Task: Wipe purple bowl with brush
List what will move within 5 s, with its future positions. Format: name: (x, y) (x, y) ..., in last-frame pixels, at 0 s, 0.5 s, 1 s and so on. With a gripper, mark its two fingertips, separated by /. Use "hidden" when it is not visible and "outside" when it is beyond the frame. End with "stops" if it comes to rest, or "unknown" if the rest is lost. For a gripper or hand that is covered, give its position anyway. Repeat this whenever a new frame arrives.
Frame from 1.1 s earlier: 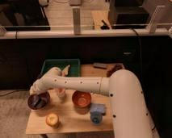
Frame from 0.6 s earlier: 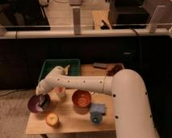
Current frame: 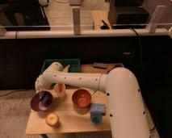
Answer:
dark gray brush: (44, 99) (40, 100) (38, 101) stops
robot's right gripper: (37, 89)/(36, 89) (34, 90)/(33, 90) (32, 93)/(31, 94) stops

